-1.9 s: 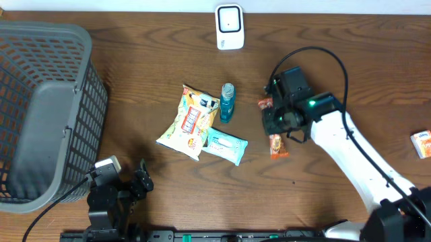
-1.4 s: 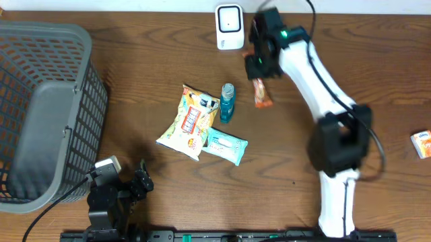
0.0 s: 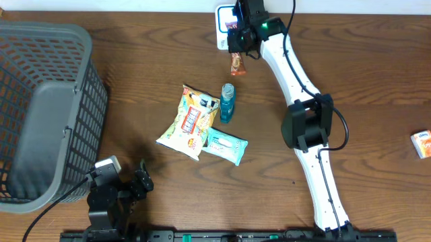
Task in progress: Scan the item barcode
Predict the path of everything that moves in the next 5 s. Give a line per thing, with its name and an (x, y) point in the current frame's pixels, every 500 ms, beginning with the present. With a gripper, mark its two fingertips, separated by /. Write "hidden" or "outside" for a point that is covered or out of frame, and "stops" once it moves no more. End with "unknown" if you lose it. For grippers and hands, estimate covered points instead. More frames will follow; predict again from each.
orange snack bar: (235, 48) (310, 39) hidden (426, 124) hidden hidden (426, 124) stops
teal mouthwash bottle: (228, 103) (228, 103) (228, 103) (228, 103) (228, 103) (228, 103) (228, 103) (228, 103) (227, 103) (229, 104) (248, 103)
robot's right gripper: (235, 44)/(235, 44) (323, 33)/(323, 33) (424, 70)/(424, 71) (415, 85)/outside (309, 35)/(336, 52) (232, 56)/(254, 72) (217, 72)/(238, 92) (224, 80)/(238, 94) (225, 88)/(234, 96) (228, 91)/(232, 93) (251, 91)/(257, 89)

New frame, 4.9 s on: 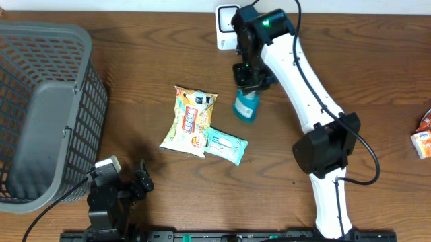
teal mouthwash bottle: (247, 104) (251, 101) (251, 101) (251, 101) (250, 104) (241, 104) (230, 105) (229, 97) (239, 106) (244, 133) (244, 120)
robot's right gripper: (247, 93)/(252, 92) (244, 91)/(259, 84) (237, 93)/(263, 81) (237, 101)/(261, 89) (245, 101)/(254, 97) (246, 102)/(254, 98) (231, 103)/(236, 101) (234, 84)/(237, 83) (247, 104)/(250, 100) (249, 140)/(250, 134) (234, 95)/(236, 86)

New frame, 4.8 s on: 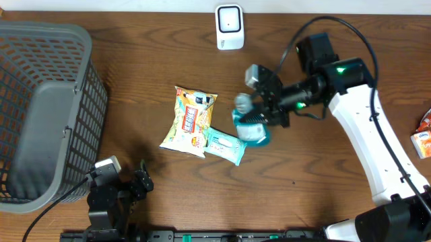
teal mouthwash bottle: (250, 123) (235, 117) (223, 112) hidden hidden hidden (228, 113) stops
robot's right gripper: (240, 117)/(240, 107) (233, 88)/(233, 88) (222, 108)/(234, 88) (218, 123)/(228, 104) (227, 116)/(231, 109) (228, 125)/(237, 114) (225, 120)/(235, 109) (226, 122)/(236, 111) (226, 122)/(240, 108) (218, 120)/(238, 100) (206, 107)/(225, 84)

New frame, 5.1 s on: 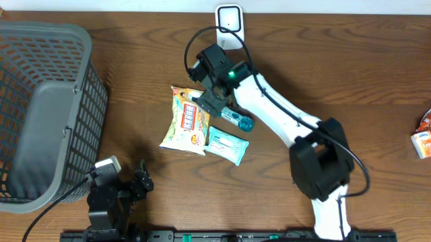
teal mouthwash bottle: (228, 114) (228, 114) (228, 114) (232, 111) (238, 101) (246, 93) (244, 72) (239, 47) (234, 22) (260, 19) (348, 45)
robot's right gripper: (206, 105)/(225, 82) (214, 113)/(223, 101) (213, 113)/(220, 104) (217, 110)/(220, 106) (213, 95)/(217, 92) (229, 83)/(233, 81) (218, 58)/(222, 52) outside (219, 7)/(221, 1) (230, 11)/(232, 4) (354, 34)/(361, 28)

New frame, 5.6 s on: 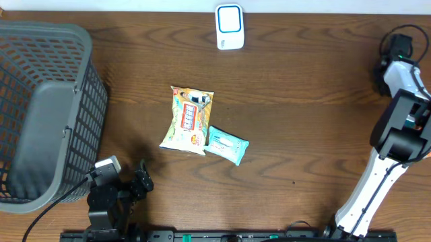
light blue wipes pack: (226, 145) (226, 145) (226, 145) (226, 145) (230, 144) (240, 142) (226, 158) (216, 148) (218, 149) (220, 147) (219, 146)
robot's right gripper: (404, 91)/(414, 88) (402, 87)/outside (299, 45)/(326, 43) (216, 138)/(238, 118) (215, 150)/(226, 133) (237, 144)/(237, 144) (219, 158)/(219, 158) (210, 142)/(210, 142) (210, 143)/(210, 143) (213, 140)/(213, 140) (212, 139)/(212, 139)

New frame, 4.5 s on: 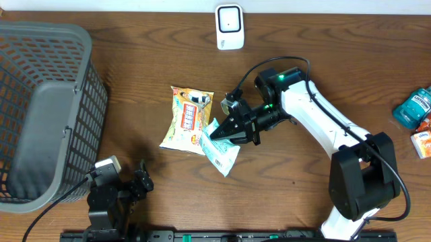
light blue wipes pack: (220, 147) (219, 146) (230, 114) (236, 81) hidden hidden hidden hidden hidden (401, 62) (397, 89)
robot's right gripper: (213, 140)/(213, 140) (212, 139)/(212, 139) (230, 111)/(230, 111) (228, 59)/(228, 59) (223, 28)/(223, 28) (220, 14)/(220, 14) (221, 15)/(221, 15) (230, 15)/(230, 14) (296, 1)/(296, 0) (400, 40)/(400, 40) (395, 75)/(400, 77)

